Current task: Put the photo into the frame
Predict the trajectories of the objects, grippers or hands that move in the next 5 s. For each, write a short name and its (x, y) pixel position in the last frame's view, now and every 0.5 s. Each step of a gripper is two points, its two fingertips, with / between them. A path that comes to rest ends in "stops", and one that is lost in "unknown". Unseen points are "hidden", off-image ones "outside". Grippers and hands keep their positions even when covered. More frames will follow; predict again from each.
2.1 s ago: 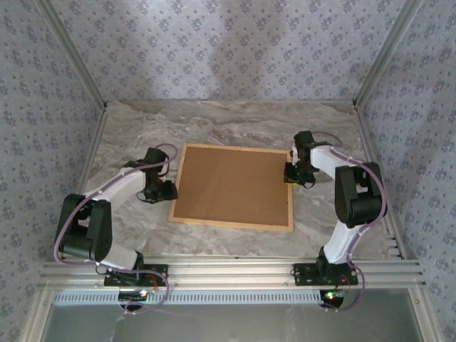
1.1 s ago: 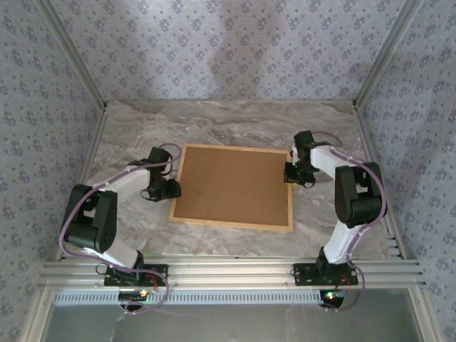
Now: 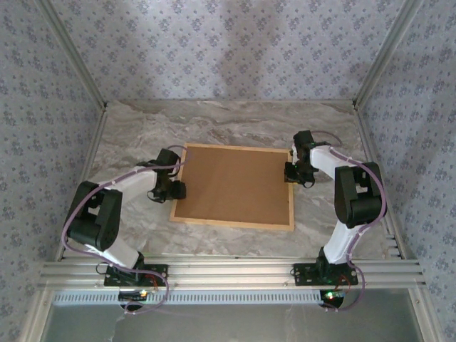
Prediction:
wooden picture frame with photo: (234, 185) (233, 185) (233, 185) (233, 185) (233, 185) (231, 184) (225, 180) (218, 175) stops
robot's left gripper: (168, 199)/(182, 198) (167, 190)/(181, 189) (169, 163)/(180, 161) (174, 161)/(182, 160) (176, 163)/(184, 162) (172, 162)/(186, 160) (194, 151)/(208, 152) (232, 176)/(241, 187) (243, 202)/(245, 215) (246, 204)/(246, 212) (246, 207)/(246, 209)
robot's right gripper: (287, 181)/(291, 182) (287, 181)/(291, 182) (286, 181)/(290, 182) (286, 181)/(290, 182) (286, 181)/(290, 182) (286, 181)/(290, 182) (273, 164)/(277, 166) (267, 158)/(279, 161) (279, 171)/(294, 174) (278, 175)/(294, 178) (273, 183)/(289, 186)

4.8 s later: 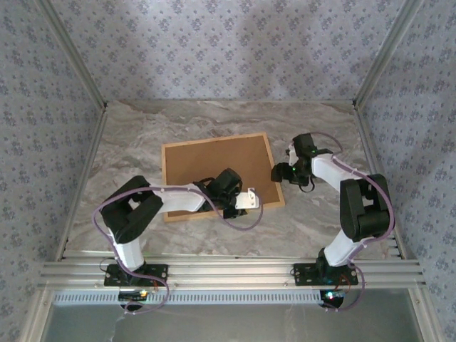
wooden picture frame with photo: (219, 175) (217, 172) (215, 169) (210, 165) stops
robot's left gripper: (246, 207)/(247, 210) (246, 205)/(246, 207) (245, 200)/(245, 201) (246, 195)/(246, 195) (243, 193)/(246, 202) (245, 197)/(246, 199) (245, 197)/(245, 198) (246, 195)/(246, 195) (244, 193)/(245, 196) (240, 188)/(243, 206) (236, 188)/(236, 205)
robot's right gripper: (274, 178)/(291, 181) (270, 186)/(286, 190) (266, 187)/(281, 192) (267, 186)/(275, 190) (268, 186)/(276, 190) (268, 186)/(276, 190) (266, 187)/(276, 191) (263, 184)/(271, 188) stops

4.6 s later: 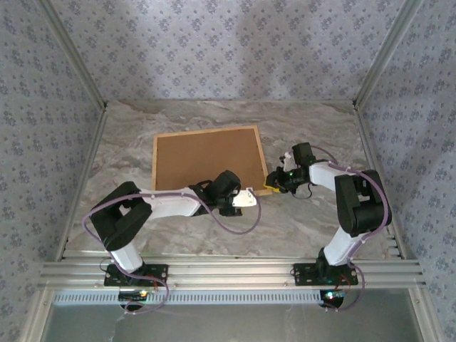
wooden picture frame with photo: (208, 164) (208, 164) (209, 161) (208, 157) (198, 149) (190, 146) (185, 150) (182, 152) (181, 151) (184, 147) (200, 137)
robot's left gripper: (239, 189)/(241, 207) (236, 188)/(235, 204) (233, 188)/(233, 197) (234, 183)/(234, 188) (221, 157)/(222, 161) (205, 141)/(207, 145) (203, 145)/(204, 149) (205, 148)/(206, 152) (206, 148)/(207, 153) (207, 138)/(210, 149) (190, 108)/(210, 132)
robot's right gripper: (265, 185)/(268, 187) (265, 186)/(268, 188) (264, 185)/(268, 187) (268, 175)/(276, 180) (277, 133)/(288, 132) (257, 129)/(268, 113) (241, 149)/(247, 127) (239, 151)/(241, 137) (239, 152)/(239, 146) (238, 149)/(239, 144) (240, 132)/(242, 128)

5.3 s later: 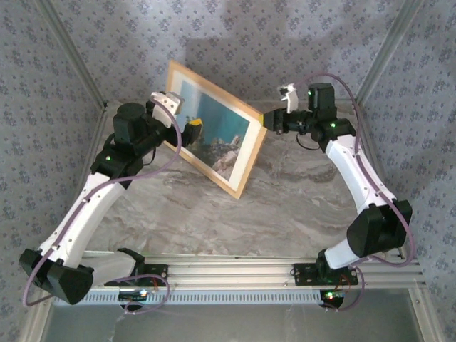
wooden picture frame with photo: (210, 130) (218, 144) (218, 152) (216, 159) (215, 162) (215, 162) (216, 164) (220, 168) (224, 169) stops
robot's left gripper: (173, 104)/(199, 120) (176, 131)/(199, 140) (179, 145)/(200, 151) (178, 154)/(200, 159) (168, 168)/(187, 164) (164, 172)/(182, 165) (170, 172)/(186, 165) (178, 167)/(193, 161) (184, 161)/(200, 156) (168, 152)/(189, 150) (129, 164)/(154, 159)
robot's right gripper: (260, 119)/(262, 118) (277, 143)/(279, 145) (276, 157)/(278, 159) (274, 171)/(277, 176) (272, 173)/(283, 180) (259, 165)/(272, 167) (255, 171)/(268, 173) (258, 187)/(271, 188) (258, 198)/(272, 199) (270, 177)/(287, 175) (288, 163)/(313, 162)

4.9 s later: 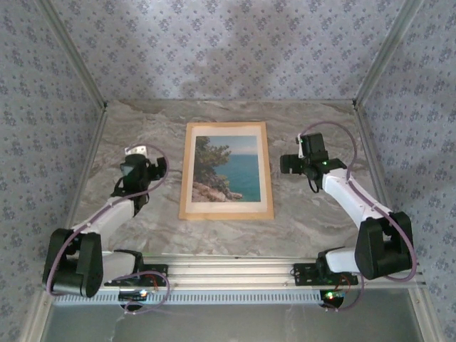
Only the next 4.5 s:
robot's left gripper: (135, 163)/(160, 159) (123, 167)/(149, 163) (127, 168)/(151, 165) stops
robot's right gripper: (286, 162)/(310, 161) (292, 163)/(317, 162) (298, 162)/(323, 161) (307, 165)/(331, 166) stops

